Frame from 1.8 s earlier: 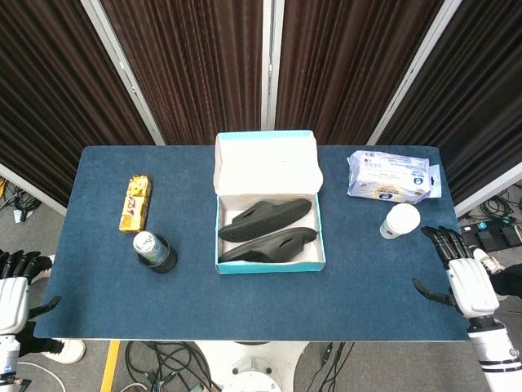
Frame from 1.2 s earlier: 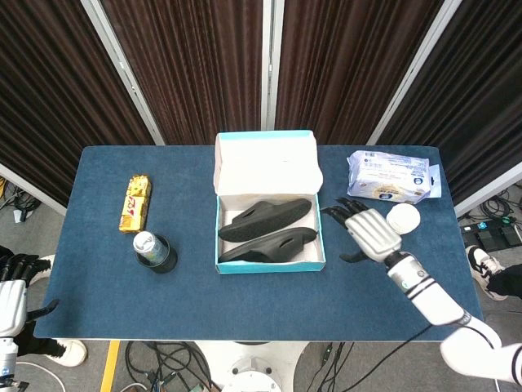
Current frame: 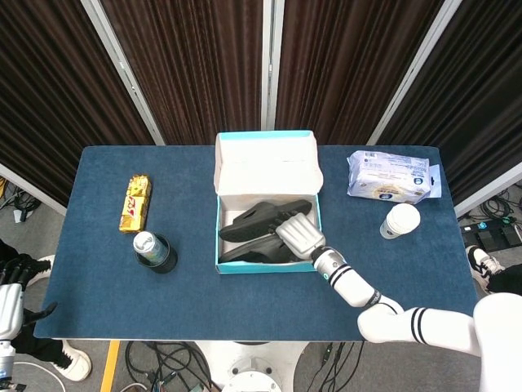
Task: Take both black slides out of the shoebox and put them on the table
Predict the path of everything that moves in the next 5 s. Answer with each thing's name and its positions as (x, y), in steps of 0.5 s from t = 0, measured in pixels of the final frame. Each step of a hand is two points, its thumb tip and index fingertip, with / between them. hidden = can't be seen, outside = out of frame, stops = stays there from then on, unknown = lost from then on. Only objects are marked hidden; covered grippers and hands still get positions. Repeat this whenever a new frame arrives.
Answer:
black slide sandal: (270, 247) (267, 250) (264, 247) (261, 236) (258, 238) (260, 299) (265, 324) (264, 316) (260, 303) (262, 297) (263, 295)
right robot hand: (277, 252)/(268, 228) (276, 257)/(266, 231) (278, 254)/(267, 225) (282, 244)/(272, 216) (287, 246)/(276, 221) (289, 309)/(272, 277) (290, 329)/(272, 300) (283, 322)/(261, 289) (272, 309)/(246, 271) (270, 279)/(242, 239) (264, 250)/(240, 214)

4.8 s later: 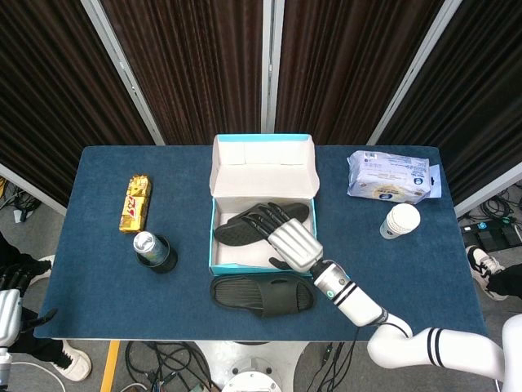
black slide sandal: (261, 224) (261, 224) (261, 224) (266, 231) (272, 238) (268, 232) (263, 214) (308, 226) (347, 257) (352, 260) (352, 254)
right robot hand: (270, 260)/(241, 217) (254, 234)/(237, 208) (248, 234)/(232, 211) (253, 243)/(237, 221) (260, 251)/(245, 230) (256, 247)/(240, 225) (260, 229)/(241, 203) (308, 236)/(292, 211) (344, 267)/(329, 246) (349, 269)/(335, 252) (343, 261)/(324, 236)

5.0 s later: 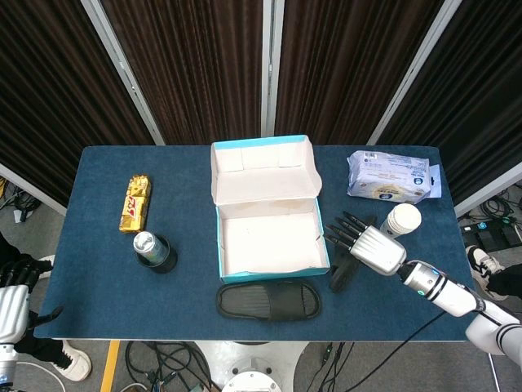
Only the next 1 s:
black slide sandal: (352, 254) (347, 263) (347, 263)
right robot hand: (343, 261)/(324, 236) (359, 256)/(331, 216) (414, 270)/(420, 226)

